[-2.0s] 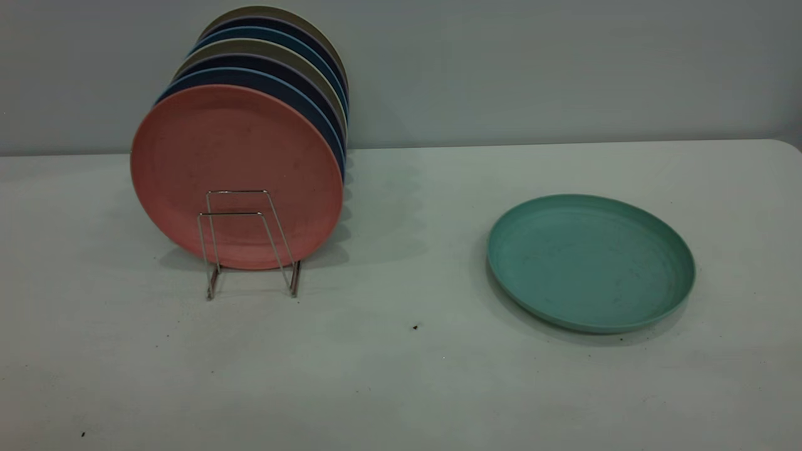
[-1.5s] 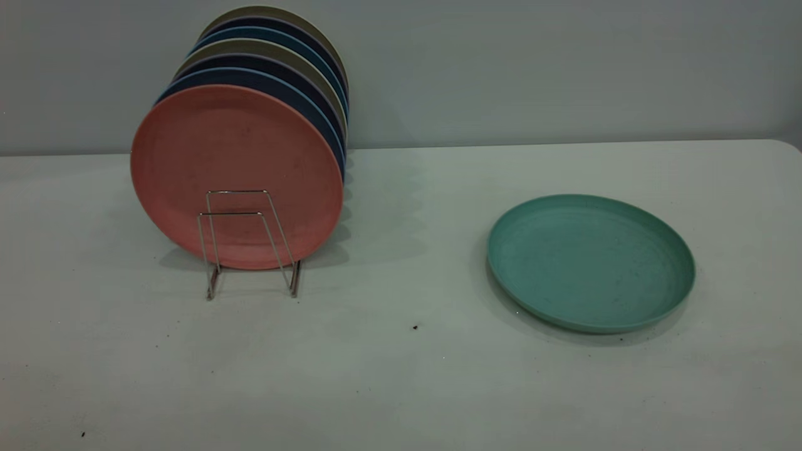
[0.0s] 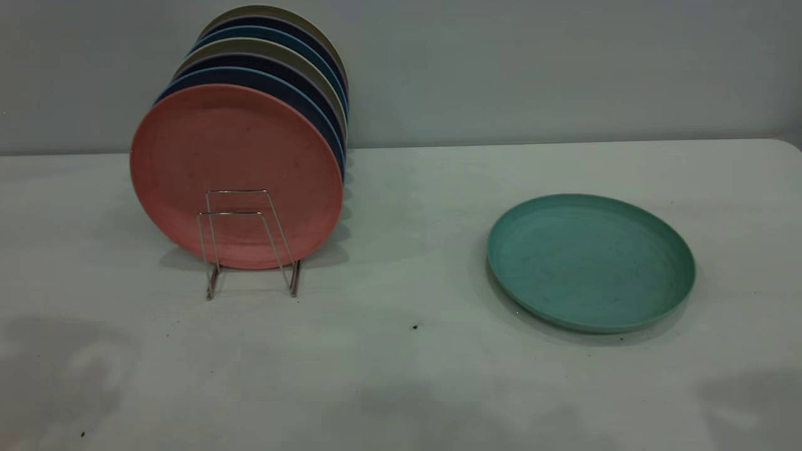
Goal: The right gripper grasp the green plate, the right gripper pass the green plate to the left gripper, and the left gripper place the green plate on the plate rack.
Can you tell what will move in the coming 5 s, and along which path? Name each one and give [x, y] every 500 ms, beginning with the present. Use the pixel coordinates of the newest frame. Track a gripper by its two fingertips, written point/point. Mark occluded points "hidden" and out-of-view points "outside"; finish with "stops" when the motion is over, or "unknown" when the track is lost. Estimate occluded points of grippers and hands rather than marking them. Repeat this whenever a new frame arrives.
green plate: [590, 263] [590, 263] [590, 263] [588, 263] [565, 257] [510, 243] [455, 229] [415, 194] [253, 119] [127, 81] [147, 86]
robot's left gripper: outside [158, 129]/[206, 127] [338, 189]/[386, 189] [341, 197]/[389, 197] [344, 200]/[393, 198] [357, 210]/[406, 203] [374, 205]/[389, 203] [364, 171]/[374, 169] [168, 31]/[174, 35] outside [133, 4]/[132, 15]
robot's right gripper: outside [717, 208]/[771, 215] [690, 225]/[727, 249] [667, 264]/[699, 288] [652, 275]/[656, 278] [573, 232]/[574, 232] [521, 222]/[522, 223] [537, 114]/[557, 138] outside outside outside

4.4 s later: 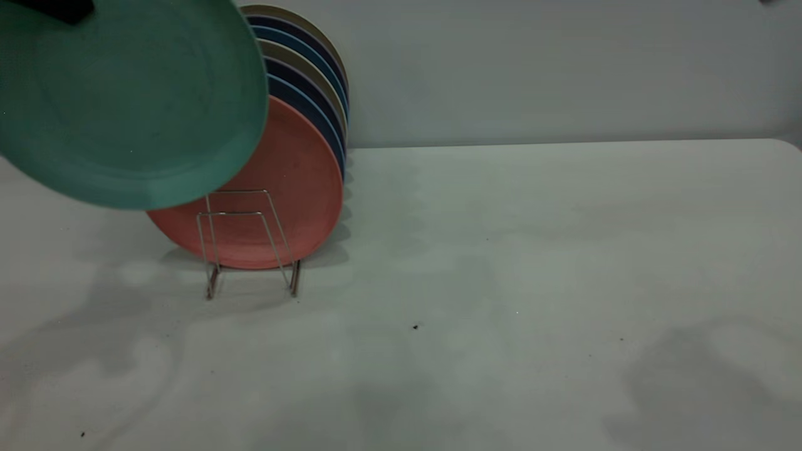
green plate: [122, 81] [141, 82] [160, 98] [169, 118] [188, 145] [226, 188] [229, 199] stops
robot's left gripper: outside/[84, 8] [128, 3]/[127, 14] [143, 28]/[142, 38] [152, 54]/[152, 64] [170, 85]/[169, 94] [172, 74]/[170, 110] outside outside outside outside outside

